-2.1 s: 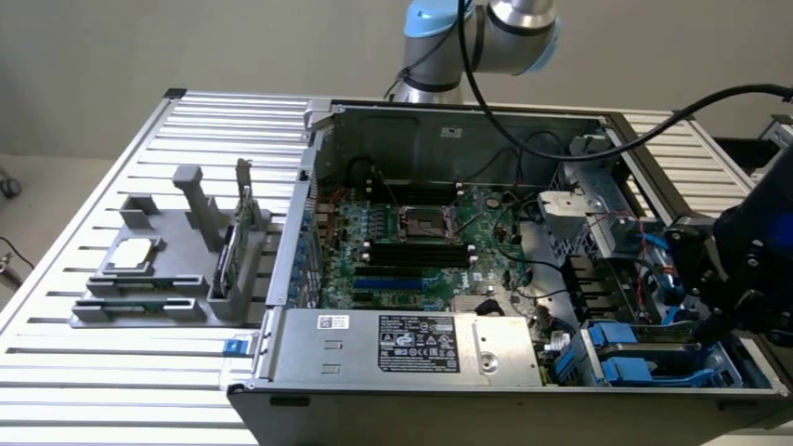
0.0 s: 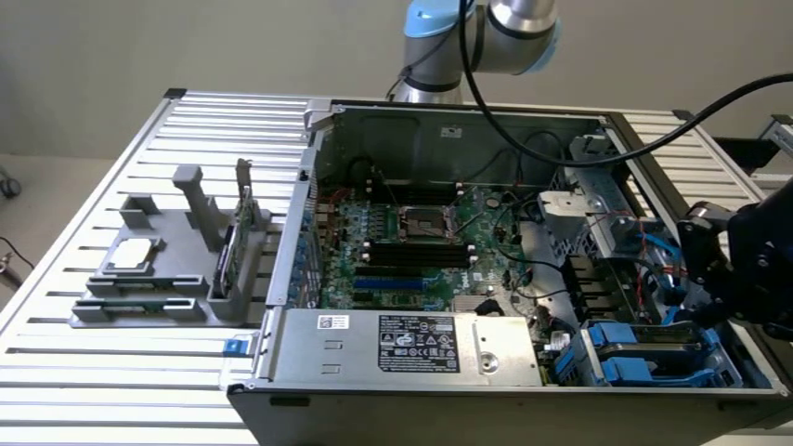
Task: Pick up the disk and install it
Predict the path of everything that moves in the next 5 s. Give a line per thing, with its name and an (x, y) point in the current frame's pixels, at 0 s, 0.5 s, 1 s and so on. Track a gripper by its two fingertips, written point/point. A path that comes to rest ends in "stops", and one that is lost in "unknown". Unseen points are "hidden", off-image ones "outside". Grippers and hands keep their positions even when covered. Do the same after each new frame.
black robot gripper: (685, 317)/(698, 325) (678, 315)/(710, 333) (674, 316)/(716, 339) (673, 317)/(713, 342) (673, 318)/(710, 343) (673, 318)/(707, 344) (673, 318)/(705, 344) (673, 317)/(704, 344) stops

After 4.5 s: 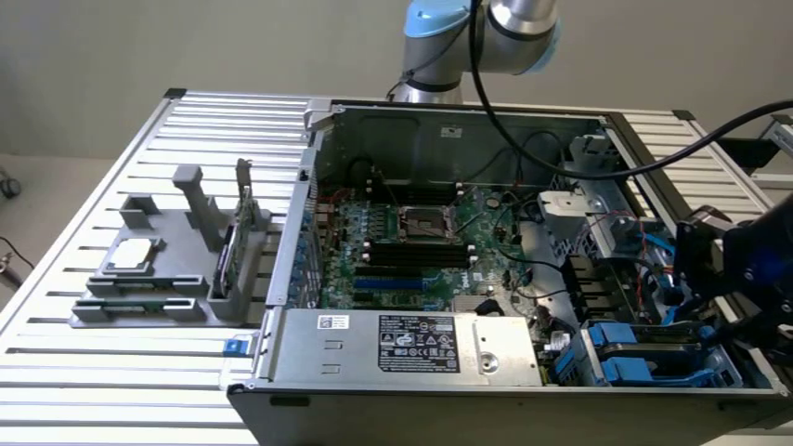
black robot gripper: (673, 316)/(701, 344) (671, 314)/(699, 341) (669, 312)/(696, 339) (667, 309)/(694, 336) (664, 306)/(690, 332) (662, 304)/(688, 327) (658, 302)/(684, 324) (654, 299)/(678, 321) (647, 297)/(671, 317) (641, 295)/(664, 314) (635, 295)/(659, 313)

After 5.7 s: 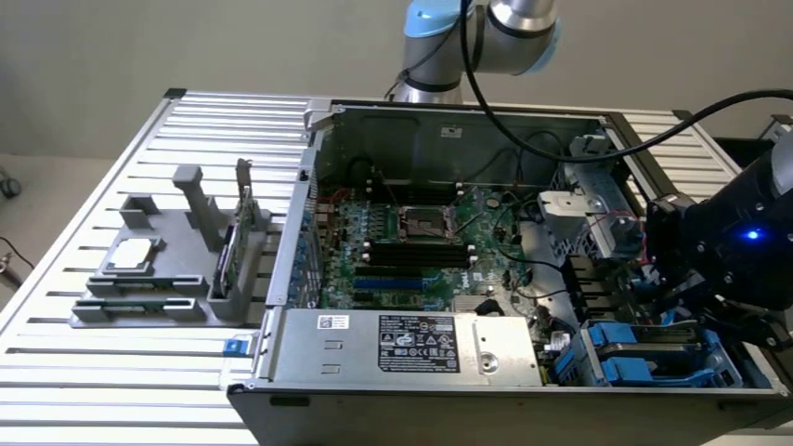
black robot gripper: (633, 294)/(655, 312) (633, 294)/(655, 312) (633, 294)/(655, 312) (633, 294)/(654, 313) (632, 297)/(654, 315) (632, 300)/(654, 319) (632, 304)/(653, 323) (634, 307)/(653, 326) (636, 309)/(653, 330) (639, 312)/(654, 333) (643, 314)/(658, 335)

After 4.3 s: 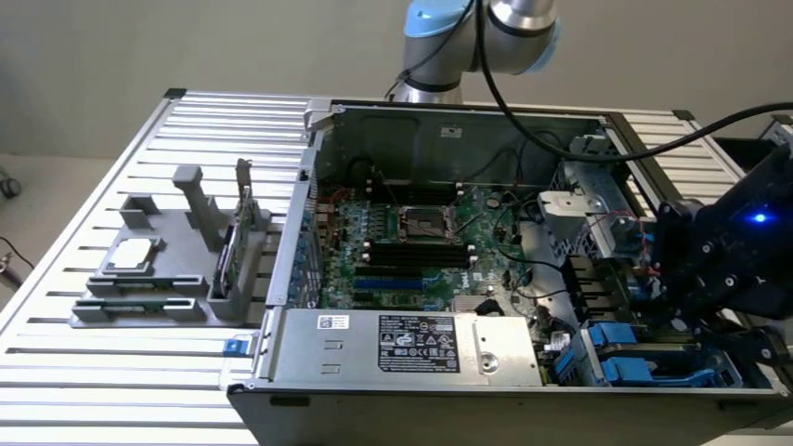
black robot gripper: (637, 311)/(653, 332) (641, 313)/(657, 334) (646, 316)/(660, 337) stops

